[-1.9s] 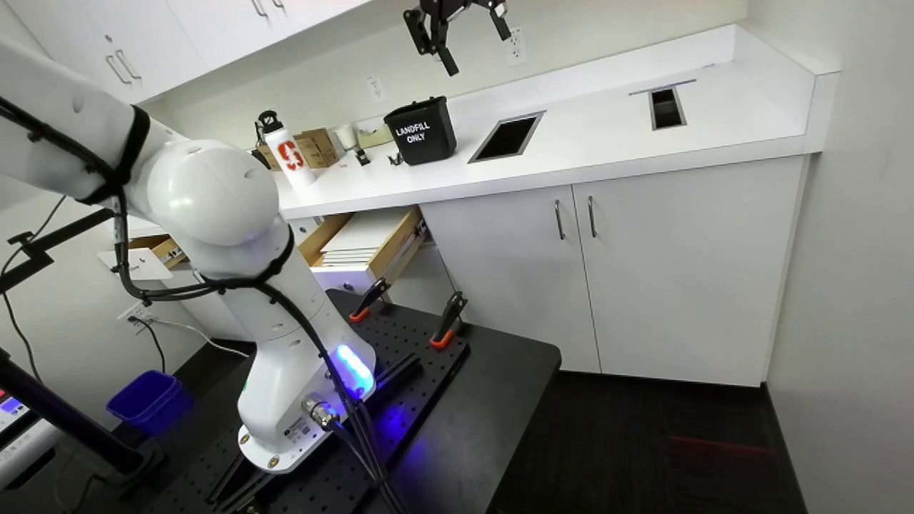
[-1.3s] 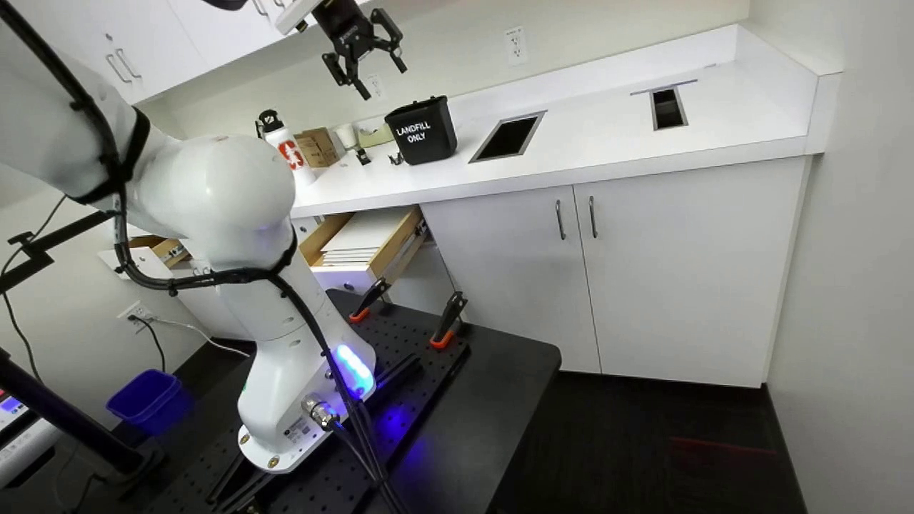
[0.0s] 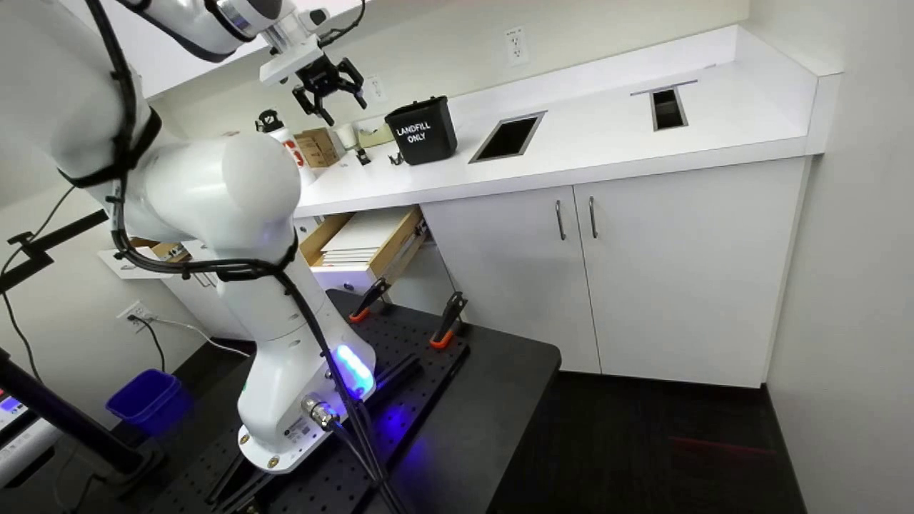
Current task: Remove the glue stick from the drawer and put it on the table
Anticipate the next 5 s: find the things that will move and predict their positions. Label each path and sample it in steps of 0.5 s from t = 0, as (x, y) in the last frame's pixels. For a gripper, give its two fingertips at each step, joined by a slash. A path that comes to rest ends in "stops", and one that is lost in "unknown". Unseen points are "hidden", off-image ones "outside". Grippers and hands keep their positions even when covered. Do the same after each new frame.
gripper: (364, 107)/(334, 123) (346, 145)/(316, 153) (341, 169)/(312, 175) (343, 173)/(313, 179) (353, 201)/(324, 204) (348, 238)/(322, 237) (342, 248)/(317, 246) (345, 249)/(319, 247) (349, 256)/(324, 256) (350, 264)/(327, 266) (352, 267)/(328, 269)

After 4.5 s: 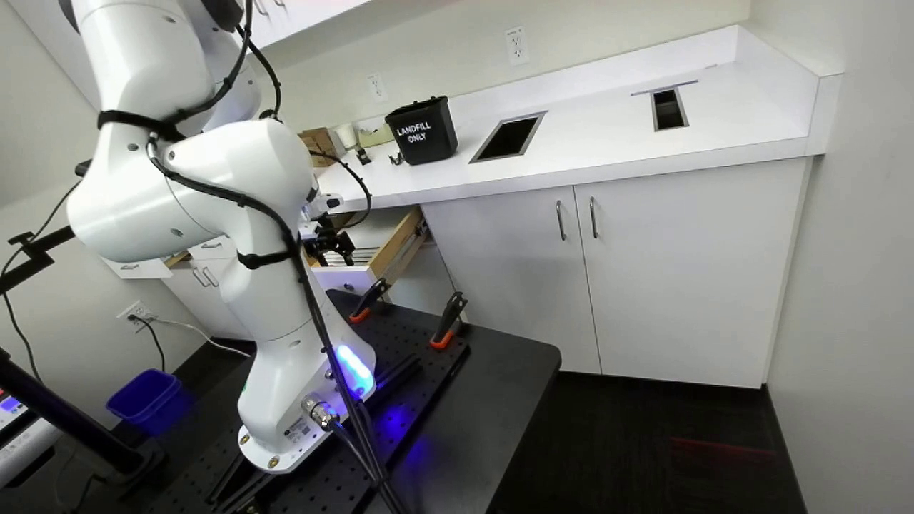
orange-capped glue stick: hidden hidden hidden hidden hidden hidden (325, 266) (322, 252) (319, 238) (324, 194) (340, 161)
gripper: (351, 265)/(327, 266) (352, 267)/(328, 269) (348, 268)/(324, 271) (340, 270)/(317, 273) (340, 271)/(327, 273) (339, 272)/(332, 273) (333, 260)/(326, 262) (324, 231)/(318, 234) (324, 233)/(318, 236) (327, 189)/(322, 189) (349, 153)/(343, 153)

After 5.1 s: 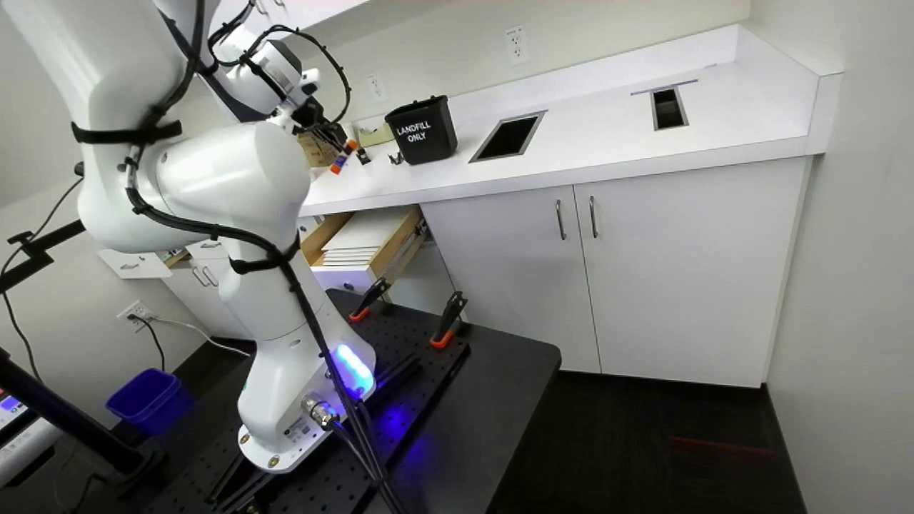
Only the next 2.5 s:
orange-capped glue stick: (343, 157) (343, 161) (350, 160) (360, 163) (361, 177) (361, 180)
gripper: (349, 153)/(343, 152) (349, 155)/(343, 155) (357, 154)/(351, 153) (368, 159)/(361, 159) (370, 175)/(363, 175) (370, 173)/(359, 172)

